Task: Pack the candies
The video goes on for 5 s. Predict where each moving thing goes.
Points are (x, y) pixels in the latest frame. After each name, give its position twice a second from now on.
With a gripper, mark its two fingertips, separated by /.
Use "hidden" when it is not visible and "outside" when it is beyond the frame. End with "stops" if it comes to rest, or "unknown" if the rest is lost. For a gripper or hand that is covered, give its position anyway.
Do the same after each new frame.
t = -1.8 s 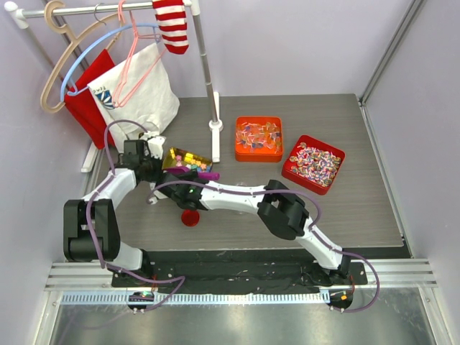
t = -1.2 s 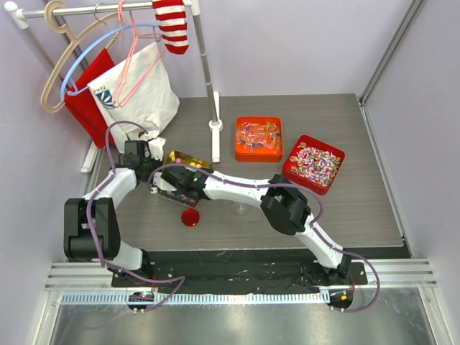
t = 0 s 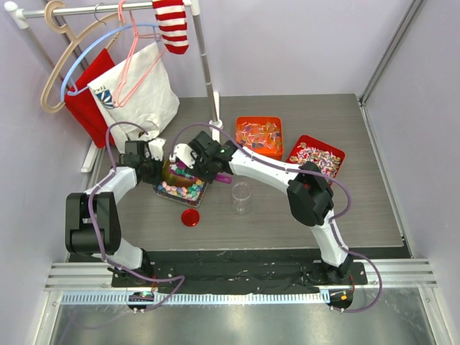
purple plastic scoop: (195, 172) (207, 156) (226, 137) (242, 148) (257, 162) (270, 173) (277, 174) (276, 179) (275, 187) stops
robot's left gripper: (162, 179)/(162, 179) (158, 178)/(159, 178) (158, 179)/(159, 179) (157, 178)/(159, 178) (153, 170)/(163, 171) (173, 151)/(191, 160) (198, 161)/(213, 173) (202, 163)/(217, 174) (211, 161)/(224, 173) (219, 163)/(231, 176) (219, 163)/(231, 176)
robot's right gripper: (203, 179)/(205, 174) (214, 165)/(216, 159) (232, 147)/(235, 142) (246, 160)/(248, 154) (266, 172)/(268, 166) (278, 180)/(280, 174) (285, 183)/(287, 176) (283, 186)/(284, 179) (283, 193)/(284, 187) (281, 195)/(282, 188) (280, 193)/(280, 186)

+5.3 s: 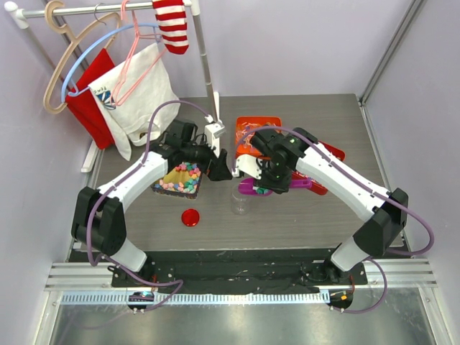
robot's left gripper: (221, 164)/(232, 177) (226, 169)/(237, 182) (229, 174)/(240, 188) (230, 176)/(241, 189) (230, 177)/(241, 190) (229, 176)/(241, 190) (226, 170)/(238, 184) (223, 165)/(235, 179) (220, 164)/(233, 176) (217, 160)/(230, 173) (216, 160)/(230, 173)
robot's right gripper: (278, 192)/(279, 185) (278, 191)/(278, 185) (277, 192)/(277, 185) (277, 192)/(277, 185) (278, 192)/(278, 186) (278, 192)/(278, 186) (278, 192)/(279, 185) (279, 191)/(279, 185) (277, 185)/(277, 178) stops

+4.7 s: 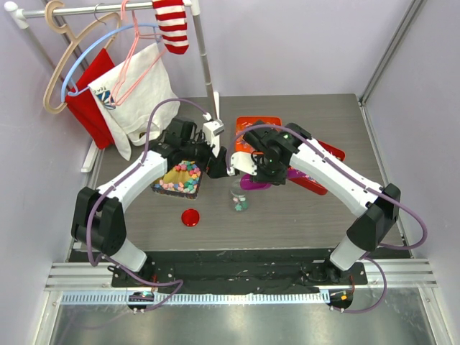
purple plastic scoop: (267, 179) (268, 177) (263, 183) (255, 170) (254, 172) (253, 172) (251, 173) (249, 176) (248, 174) stops
robot's left gripper: (217, 160)/(230, 173) (216, 160)/(230, 173) (225, 160)/(235, 172) (230, 165)/(236, 176) stops
robot's right gripper: (276, 183)/(276, 177) (277, 181)/(277, 174) (273, 188)/(274, 181) (260, 175)/(261, 169) (260, 178)/(262, 172) (257, 177)/(259, 170) (258, 179)/(259, 173) (254, 181)/(255, 175) (255, 180)/(257, 174) (256, 178)/(258, 169) (251, 179)/(254, 170)

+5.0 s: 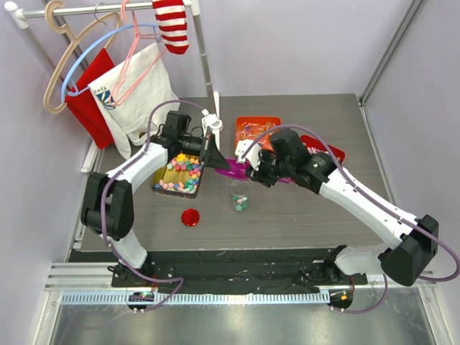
gold tin of star candies: (178, 175) (178, 175) (178, 175) (178, 175) (178, 175) (178, 175) (178, 175) (178, 175) (179, 175) (183, 175) (187, 163)
purple plastic scoop: (247, 172) (246, 171) (246, 171) (245, 165) (244, 158) (242, 155) (239, 158) (237, 159) (232, 162) (228, 154) (216, 141)
robot's left gripper: (231, 167)/(231, 167) (230, 168)/(230, 168) (186, 140)/(196, 145) (151, 164)/(169, 168) (142, 167)/(161, 170) (142, 171)/(161, 173) (146, 172)/(162, 174) (150, 171)/(159, 173) (158, 175)/(159, 175) (165, 174)/(165, 174) (175, 167)/(175, 167)
robot's right gripper: (251, 179)/(254, 170) (251, 178)/(252, 171) (252, 177)/(254, 170) (247, 165)/(249, 159) (247, 163)/(250, 156) (245, 161)/(248, 154) (242, 164)/(245, 158) (241, 165)/(243, 158) (236, 168)/(238, 161) (233, 159)/(235, 152) (221, 146)/(223, 139)

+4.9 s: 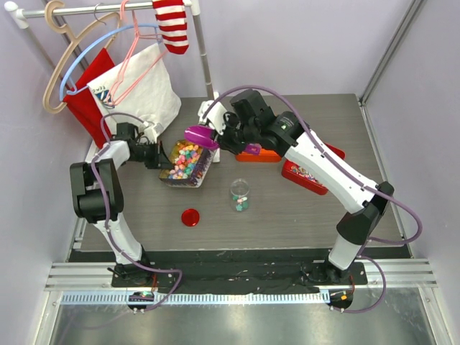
gold tin of star candies: (188, 164) (185, 157) (184, 154) (187, 164) (187, 171) stops
purple plastic scoop: (217, 141) (209, 143) hidden (203, 151) (205, 157) (205, 165) (205, 172) hidden (200, 174) (202, 171) (219, 148)
robot's left gripper: (174, 167)/(174, 167) (170, 159)/(170, 159) (165, 153)/(165, 153) (167, 163)/(167, 163) (167, 168)/(167, 168) stops
robot's right gripper: (221, 147)/(223, 140) (221, 147)/(224, 140) (223, 148)/(223, 140) (219, 155)/(218, 149) (215, 159)/(213, 153) (216, 172)/(214, 166) (207, 179)/(206, 173) (198, 185)/(197, 179) (205, 178)/(207, 172) (210, 176)/(211, 170) (222, 150)/(224, 144)

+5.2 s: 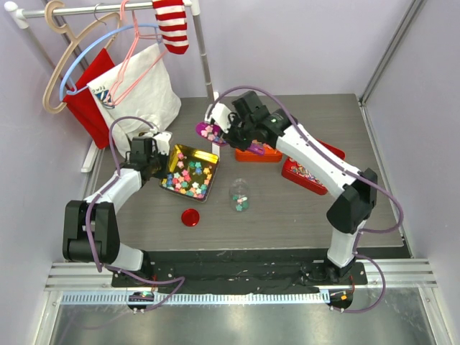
purple plastic scoop: (225, 138) (248, 161) (266, 177) (270, 177) (268, 175) (268, 178) (267, 180) (266, 183) (265, 182) hidden hidden
robot's right gripper: (232, 145)/(234, 139) (260, 171)/(261, 165) (275, 182)/(275, 175) (279, 182)/(278, 176) (277, 179)/(276, 172) (278, 182)/(278, 175) (280, 182)/(279, 175) stops

